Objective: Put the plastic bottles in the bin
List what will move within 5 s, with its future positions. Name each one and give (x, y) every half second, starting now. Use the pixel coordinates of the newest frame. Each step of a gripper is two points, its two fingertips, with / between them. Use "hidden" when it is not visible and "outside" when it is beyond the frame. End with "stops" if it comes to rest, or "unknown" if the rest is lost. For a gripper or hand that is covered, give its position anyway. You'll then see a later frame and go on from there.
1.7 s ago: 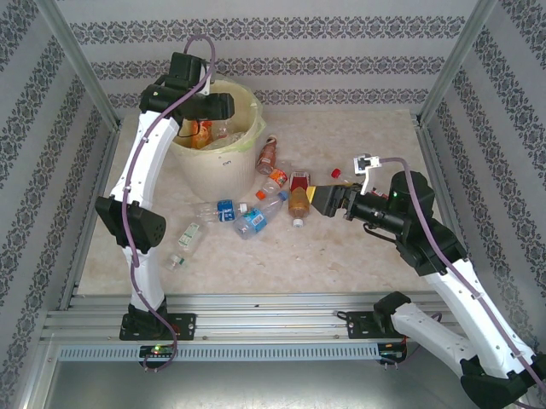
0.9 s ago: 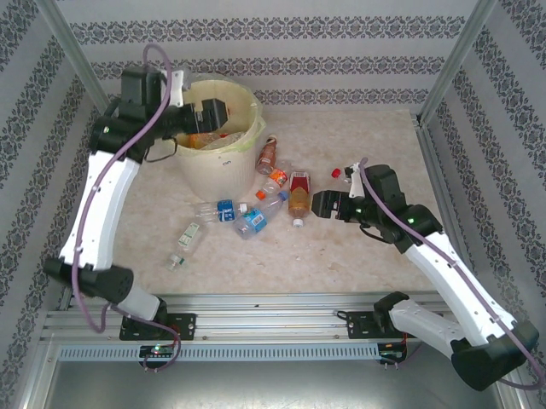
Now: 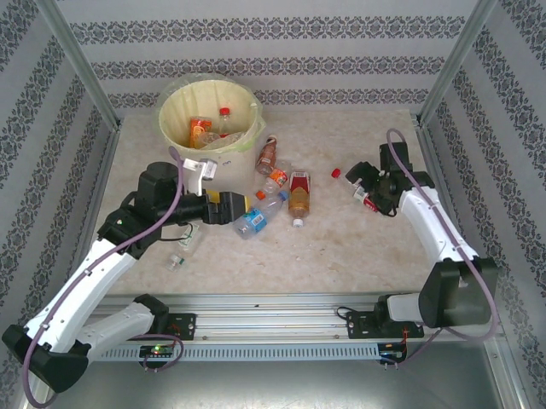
clear bottle with red label and red cap: (364, 193) (364, 193) (364, 193) (362, 194) (353, 199) (353, 200) (337, 187) (323, 194) (308, 201) (299, 204) (297, 187)
robot's left gripper: (228, 198)/(249, 202) (236, 201)/(256, 205) (249, 209)/(269, 216) (261, 215)/(281, 223) (266, 216)/(286, 224) (267, 216)/(288, 221) (276, 210)/(296, 208) (285, 199)/(301, 197) (294, 198)/(308, 195) (299, 196)/(307, 192) (298, 183)/(307, 180)
robot's right gripper: (354, 179)/(375, 201) (348, 170)/(376, 175) (348, 189)/(377, 186) (350, 196)/(377, 194) (343, 202)/(367, 202) (346, 209)/(363, 210) (328, 204)/(343, 206) (309, 213)/(321, 215) (297, 222)/(307, 222) (293, 225)/(304, 224) (293, 220)/(312, 218)

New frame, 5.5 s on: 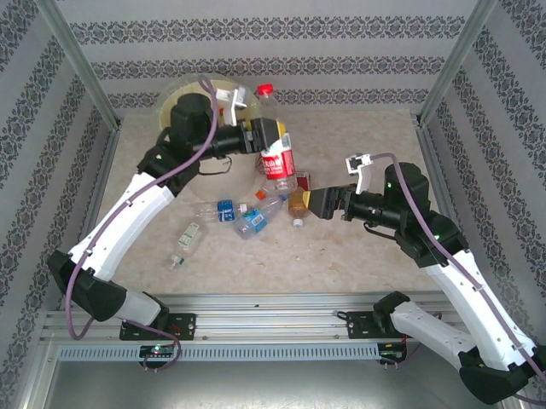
clear bottle with red label and red cap: (276, 144) (235, 94) (211, 96) (214, 120) (223, 125) stops
robot's left gripper: (271, 130)/(283, 129) (226, 86)/(243, 84) (198, 86)/(219, 83) (202, 116)/(225, 114) (197, 113)/(227, 111) (182, 135)/(214, 136) (183, 203)/(212, 203) (175, 233)/(206, 230) (173, 242)/(203, 241) (181, 245)/(202, 243) (185, 245)/(202, 243)
robot's right gripper: (304, 195)/(324, 193) (306, 182)/(325, 179) (308, 179)/(328, 177) (307, 181)/(328, 182) (309, 185)/(331, 186) (311, 188)/(333, 188) (309, 192)/(332, 193) (309, 195)/(332, 195) (309, 199)/(333, 199) stops

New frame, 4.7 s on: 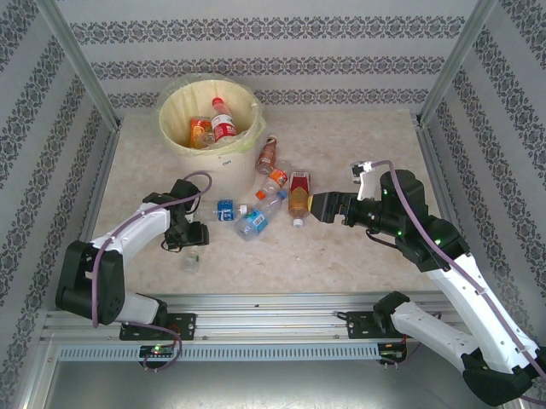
clear bottle with white and green label: (191, 243) (193, 243) (179, 226) (165, 174) (174, 118) (195, 105) (200, 119) (189, 126) (182, 136) stops
robot's left gripper: (184, 245)/(203, 243) (185, 245)/(200, 242) (169, 230)/(184, 225) (153, 175)/(169, 169) (160, 112)/(176, 106) (186, 107)/(202, 103) (191, 120)/(211, 115) (183, 106)/(207, 99) (172, 124)/(199, 123) (179, 184)/(209, 192) (203, 201)/(227, 220)

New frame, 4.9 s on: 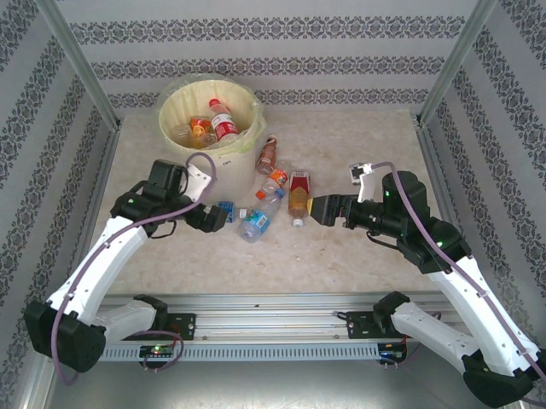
clear bottle with blue label and white cap: (218, 211) (218, 211) (218, 211) (219, 212) (223, 214) (230, 218) (235, 217) (240, 199) (240, 131) (200, 108) (196, 124)
robot's left gripper: (198, 200)/(223, 216) (207, 202)/(228, 224) (207, 203)/(224, 228) (208, 202)/(224, 226) (211, 210)/(226, 231) (212, 223)/(228, 237) (219, 224)/(233, 232) (229, 216)/(244, 224) (230, 149)/(248, 154) (193, 120)/(211, 116) (182, 129)/(208, 121)

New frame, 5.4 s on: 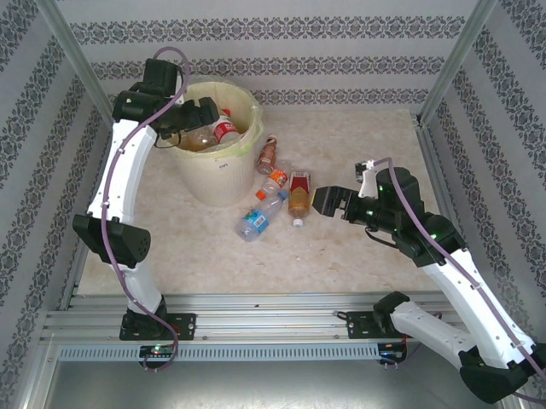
amber tea bottle with red label: (299, 197) (299, 197) (299, 197) (299, 197) (299, 197) (299, 197) (299, 197) (303, 194) (307, 191) (298, 188) (289, 184)
robot's left gripper: (180, 127)/(210, 116) (183, 137)/(213, 129) (207, 203)/(234, 200) (207, 246)/(238, 240) (206, 269)/(236, 263) (222, 254)/(249, 250) (228, 239)/(251, 235) (223, 223)/(245, 217) (237, 221)/(258, 215) (264, 196)/(282, 191) (269, 193)/(287, 187)
robot's right gripper: (314, 196)/(339, 202) (308, 183)/(335, 191) (295, 181)/(316, 188) (297, 203)/(318, 209) (296, 217)/(315, 223) (292, 219)/(308, 224) (291, 219)/(306, 224) (294, 221)/(304, 225) (303, 219)/(311, 222) (300, 221)/(307, 222) (291, 216)/(297, 217)

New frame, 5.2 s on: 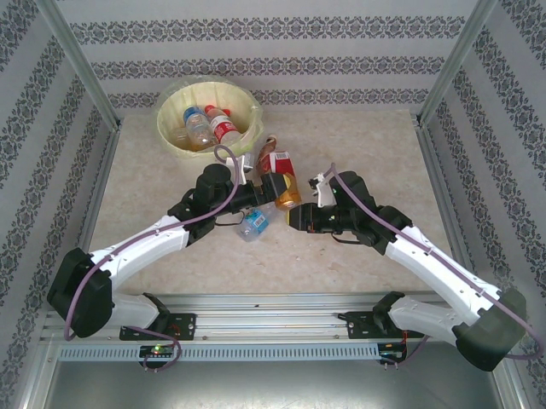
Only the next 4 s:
amber tea bottle with red label: (285, 183) (285, 182) (288, 179) (255, 152) (223, 125) (206, 109) (212, 110) (218, 112) (224, 112)
robot's left gripper: (272, 189)/(289, 182) (276, 185)/(287, 179) (280, 182)/(288, 177) (260, 146)/(269, 141) (204, 120)/(215, 111) (196, 109)/(209, 100) (203, 107)/(216, 98) (204, 116)/(224, 103) (194, 112)/(215, 101)
robot's right gripper: (287, 219)/(294, 220) (285, 219)/(292, 219) (285, 216)/(294, 217) (284, 208)/(305, 207) (288, 197)/(309, 195) (290, 200)/(312, 197) stops

